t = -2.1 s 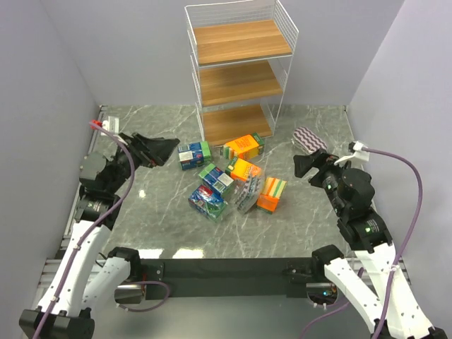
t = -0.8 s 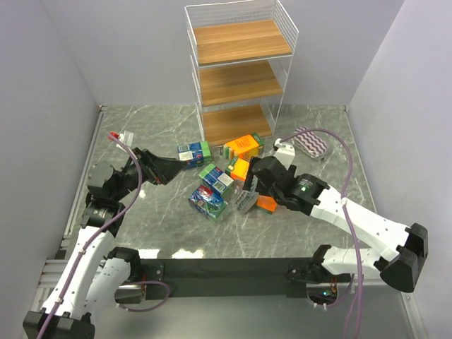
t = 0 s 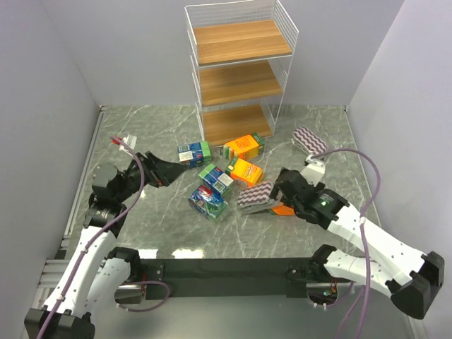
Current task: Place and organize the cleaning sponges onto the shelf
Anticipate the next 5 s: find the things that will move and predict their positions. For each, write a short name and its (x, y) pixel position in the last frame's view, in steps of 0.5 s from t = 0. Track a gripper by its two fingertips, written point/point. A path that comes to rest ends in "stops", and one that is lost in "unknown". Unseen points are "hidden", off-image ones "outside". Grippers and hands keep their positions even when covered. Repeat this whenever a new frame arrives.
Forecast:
orange sponge pack: (286, 203) (296, 208) (302, 211) (302, 211) (302, 211) (303, 210) (303, 210) (302, 209) (301, 209) (296, 205) (294, 192)
purple zigzag sponge pack: (258, 197) (260, 198) (261, 199) (261, 199) (261, 199) (256, 203) (252, 207) (251, 210) stops
robot's right gripper: (277, 189)/(300, 199) (300, 180)/(324, 193) (296, 191)/(317, 204) (280, 186)/(300, 195) (270, 189)/(289, 195) (269, 194)/(280, 197) (255, 203)/(270, 204) (303, 182)/(325, 196) (290, 195)/(307, 208) (275, 195)/(290, 206) (278, 178)/(293, 191)

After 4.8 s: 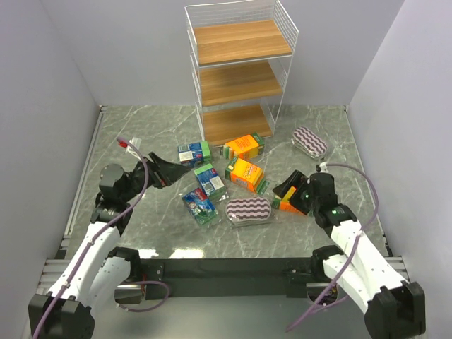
orange sponge pack: (292, 201) (296, 183) (292, 180) (291, 179) (291, 179) (291, 179) (291, 179) (291, 179) (288, 177) (284, 176) (284, 176)
robot's left gripper: (180, 169)/(190, 167) (180, 170)/(189, 168) (180, 171)/(189, 169) (200, 154)/(200, 154) (214, 133)/(214, 133) (215, 121)/(215, 121) (208, 116)/(208, 116) (208, 122)/(208, 122) (188, 145)/(188, 145) (186, 158)/(186, 158) (186, 161)/(186, 161)
robot's right gripper: (274, 190)/(290, 201) (283, 167)/(297, 183) (282, 154)/(296, 168) (304, 173)/(320, 189) (299, 178)/(316, 193) (293, 176)/(309, 190) (289, 177)/(306, 190) (294, 170)/(308, 181) (300, 175)/(300, 175) (296, 172)/(302, 176) (295, 174)/(301, 178)

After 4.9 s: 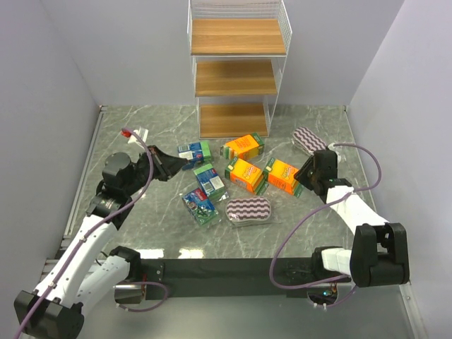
orange sponge pack: (284, 176) (284, 176) (283, 175) (278, 159) (268, 133) (252, 100) (246, 85) (245, 82) (253, 76) (258, 73) (260, 72)
robot's left gripper: (186, 160)/(186, 160) (187, 165)/(187, 165) (187, 165)/(187, 165) (187, 165)/(187, 165) (186, 165)/(186, 165) (182, 169)/(182, 169) (179, 172)/(179, 172) (177, 173)/(177, 173) stops
robot's right gripper: (295, 175)/(301, 179) (291, 173)/(298, 179) (293, 173)/(293, 173) (297, 159)/(297, 159) (277, 137)/(277, 137) (266, 96)/(266, 96) (257, 89)/(257, 89) (253, 87)/(253, 87) (261, 79)/(261, 79) (261, 72)/(261, 72) (264, 77)/(264, 77)

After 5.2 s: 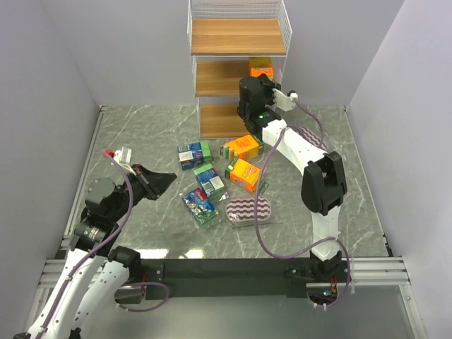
robot's left gripper: (175, 175)/(175, 175) (175, 175)/(175, 175) (175, 177)/(175, 177) (175, 177)/(175, 177) (175, 177)/(175, 177) (177, 173)/(177, 173) (183, 174)/(183, 174) stops
robot's right gripper: (265, 76)/(265, 76) (266, 72)/(266, 72) (267, 70)/(267, 70) (265, 65)/(266, 71) (269, 70)/(270, 82) (282, 105)/(286, 122) (254, 160)/(269, 170) (250, 176)/(262, 185) (254, 173)/(262, 180) (254, 172)/(260, 178) (258, 174)/(258, 174)

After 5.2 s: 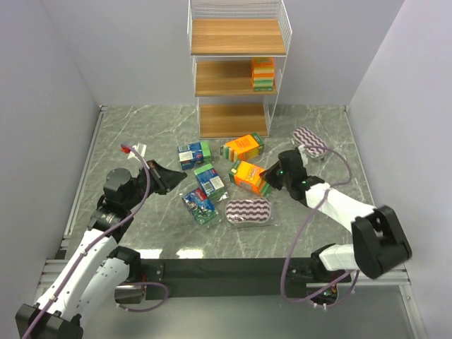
orange sponge pack: (250, 178) (249, 150) (239, 114) (235, 88) (232, 77) (235, 76) (238, 74) stops
robot's left gripper: (185, 174)/(185, 174) (185, 173)/(185, 173) (184, 175)/(184, 175) (182, 175)/(182, 175) (181, 175)/(181, 175) (181, 176)/(181, 176) (181, 177)/(181, 177) (180, 176)/(180, 176) (180, 177)/(180, 177) (180, 176)/(180, 176) (190, 155)/(190, 155)
robot's right gripper: (261, 174)/(261, 174) (266, 156)/(266, 156) (254, 108)/(254, 108) (246, 88)/(246, 88) (241, 75)/(241, 75) (242, 75)/(242, 75) (244, 73)/(244, 73) (245, 72)/(245, 72) (244, 68)/(244, 71) (249, 72)/(250, 92) (269, 115)/(276, 131)

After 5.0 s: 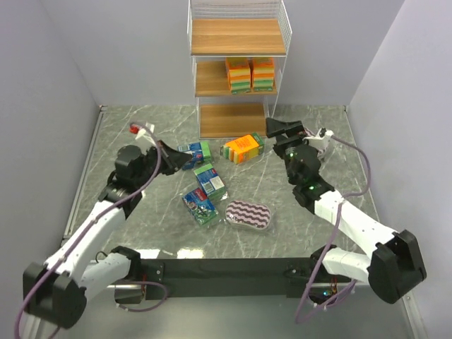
orange sponge pack: (243, 148) (243, 148) (244, 148) (246, 149) (247, 149) (249, 149) (249, 150) (246, 159) (252, 177) stops
robot's left gripper: (191, 156)/(191, 156) (225, 143)/(225, 143) (227, 144)/(247, 150) (229, 139)/(248, 150) (234, 139)/(249, 155) (241, 144)/(247, 151) (247, 149)/(249, 151) (234, 158)/(243, 157) (240, 162)/(255, 158) (235, 150)/(235, 150) (237, 162)/(237, 162)
robot's right gripper: (269, 118)/(278, 134) (265, 158)/(278, 167) (263, 167)/(276, 176) (264, 173)/(277, 181) (264, 175)/(278, 184) (264, 177)/(277, 186) (265, 177)/(278, 186) (267, 178)/(281, 187) (269, 178)/(283, 188) (276, 186)/(276, 186) (268, 190)/(268, 190)

